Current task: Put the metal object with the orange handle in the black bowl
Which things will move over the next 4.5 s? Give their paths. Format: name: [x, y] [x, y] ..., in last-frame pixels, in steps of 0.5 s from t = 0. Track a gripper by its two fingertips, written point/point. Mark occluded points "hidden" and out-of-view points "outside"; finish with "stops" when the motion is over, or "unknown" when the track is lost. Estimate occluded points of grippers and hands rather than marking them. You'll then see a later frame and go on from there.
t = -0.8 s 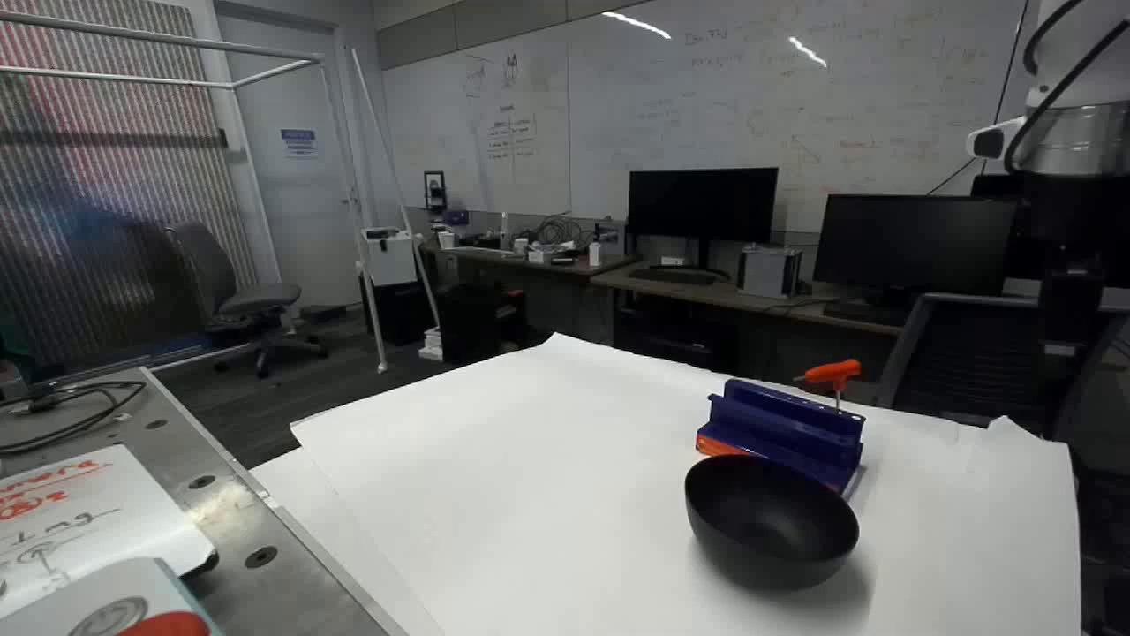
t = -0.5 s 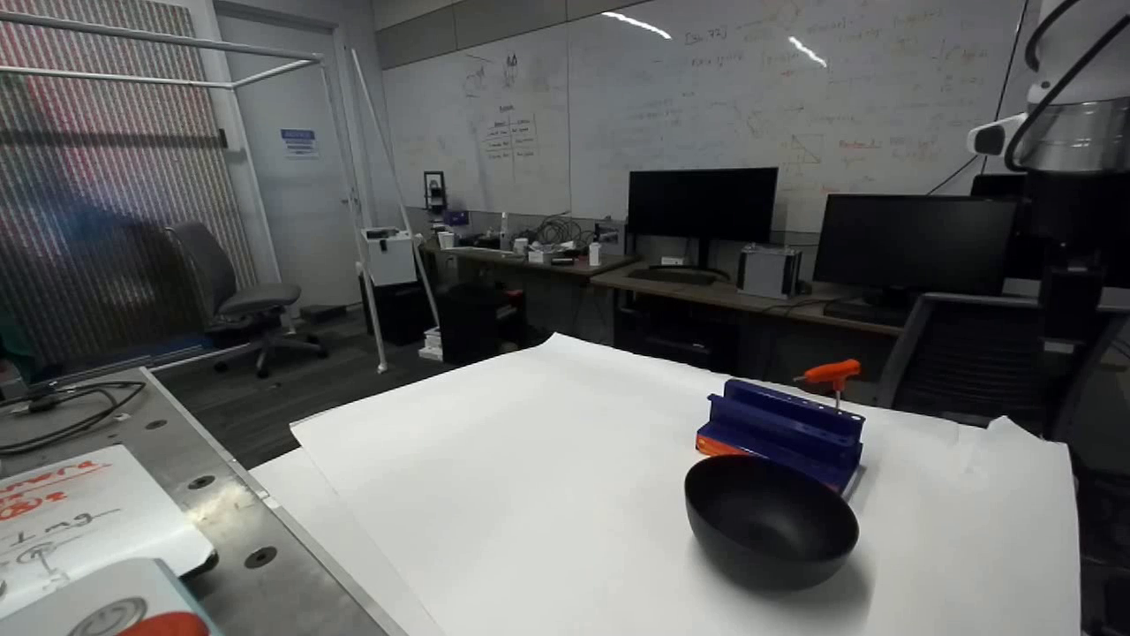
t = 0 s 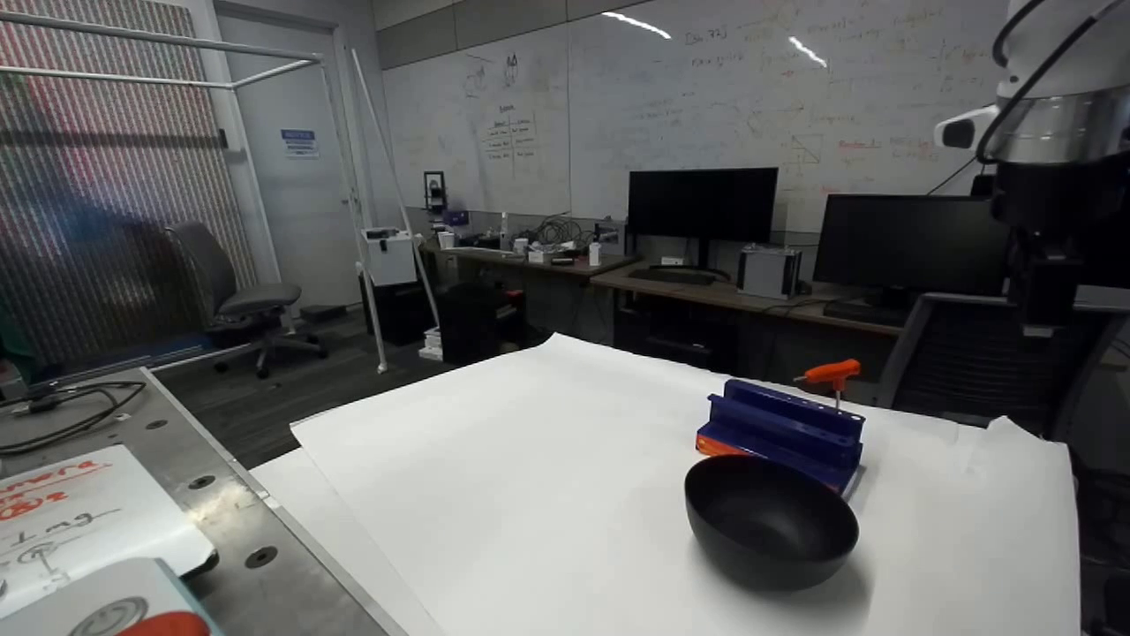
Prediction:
orange-handled metal hex key: [833, 399] [833, 399] [833, 399] [833, 399] [833, 394] [841, 371] [865, 346] [854, 351] [799, 399] [759, 468]
gripper: [1021, 304]/[1029, 353] [880, 273]/[903, 303] [830, 320]/[856, 343] [820, 351]/[845, 376] [833, 368]/[847, 382] [844, 363]/[850, 369] [876, 318]/[885, 323] [891, 331]/[898, 330] [809, 386]/[807, 382] [780, 462]/[775, 460]

